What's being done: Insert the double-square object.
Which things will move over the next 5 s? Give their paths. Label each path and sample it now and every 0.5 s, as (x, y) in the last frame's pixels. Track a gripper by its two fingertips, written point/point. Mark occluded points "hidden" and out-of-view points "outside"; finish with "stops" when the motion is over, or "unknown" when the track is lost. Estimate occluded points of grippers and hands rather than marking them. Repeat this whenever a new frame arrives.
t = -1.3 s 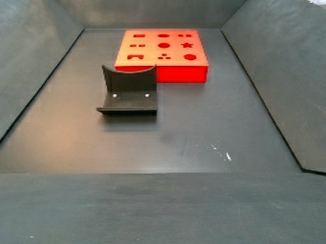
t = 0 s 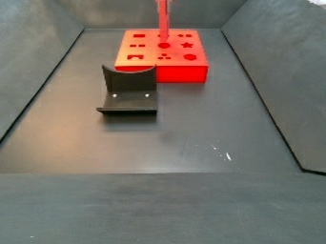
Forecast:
red double-square peg: (164, 17) (160, 18) (157, 18) (149, 22) (142, 23) (139, 21) (135, 21) (134, 23) stops
robot gripper: (169, 12)/(157, 12) (165, 14)/(155, 13) (161, 15)/(153, 13) (151, 20)/(146, 17) (142, 20)/(141, 18) (139, 19)/(139, 17) (134, 19)/(135, 16) (133, 21)/(134, 19) stops

